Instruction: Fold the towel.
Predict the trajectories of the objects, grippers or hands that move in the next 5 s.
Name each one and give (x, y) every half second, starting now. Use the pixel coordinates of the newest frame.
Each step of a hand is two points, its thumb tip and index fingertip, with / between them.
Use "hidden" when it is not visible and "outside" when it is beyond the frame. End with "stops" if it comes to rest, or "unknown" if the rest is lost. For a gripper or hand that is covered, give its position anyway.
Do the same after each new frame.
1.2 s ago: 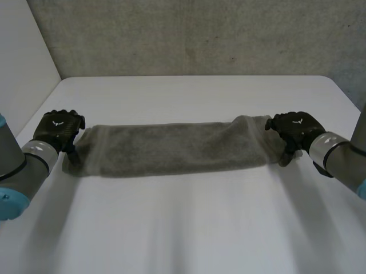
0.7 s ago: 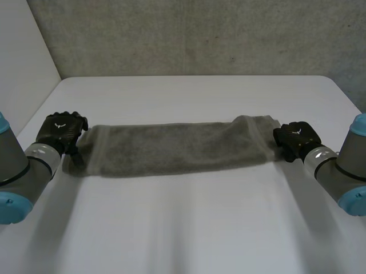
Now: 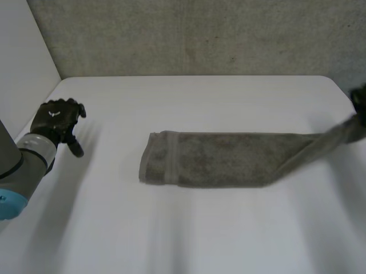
gray towel: (243, 158) (193, 163) (193, 163) (193, 163) (193, 163) (193, 163) (211, 167) (197, 178) (192, 183) stops
left robot hand: (79, 155)/(84, 116) (95, 134)/(97, 92) (110, 137)/(113, 94) (125, 140)/(129, 97) (141, 143)/(146, 99) (142, 148)/(147, 105) (142, 149)/(146, 106) (144, 143)/(148, 99) (157, 173)/(164, 130) (164, 203)/(173, 161) (145, 129)/(149, 78)
right robot hand: (365, 125)/(357, 112) (174, 175)/(149, 145) (199, 172)/(178, 144) (224, 169)/(207, 143) (249, 167)/(237, 142) (261, 191)/(249, 166) (287, 171)/(278, 158) (213, 196)/(195, 172) (206, 198)/(186, 157) (221, 198)/(204, 151) (254, 126)/(247, 66)

